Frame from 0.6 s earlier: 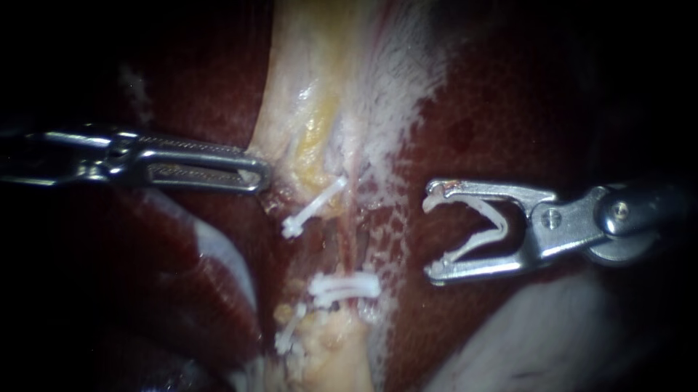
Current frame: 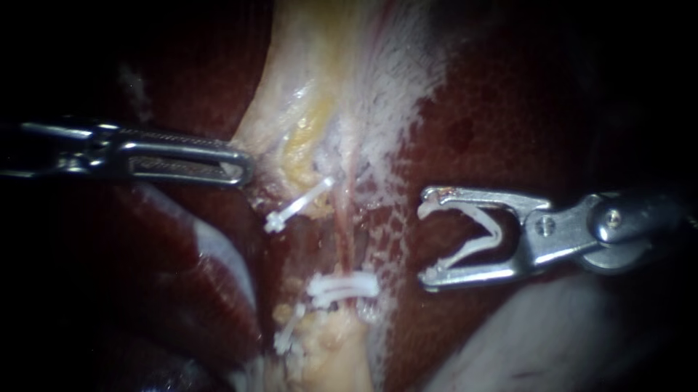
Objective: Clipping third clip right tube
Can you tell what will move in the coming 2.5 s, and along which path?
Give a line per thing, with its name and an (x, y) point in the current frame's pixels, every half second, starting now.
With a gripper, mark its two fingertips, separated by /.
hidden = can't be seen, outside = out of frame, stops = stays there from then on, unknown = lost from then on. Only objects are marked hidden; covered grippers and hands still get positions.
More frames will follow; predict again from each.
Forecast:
open white surgical clip: (465, 236) (430, 265) (385, 257) (366, 258) (348, 258) (329, 259)
pale yellow gallbladder: (299, 101) (277, 101) (275, 105) stops
left gripper: (250, 161)/(248, 175) (191, 145)/(188, 159) (185, 154)/(182, 169) (189, 157)/(185, 172) (192, 161)/(188, 176) (195, 164)/(191, 180)
right gripper: (422, 196)/(422, 282) (392, 231)/(390, 311) (352, 222)/(346, 296) (333, 225)/(327, 298) (313, 227)/(308, 300) (293, 230)/(289, 302)

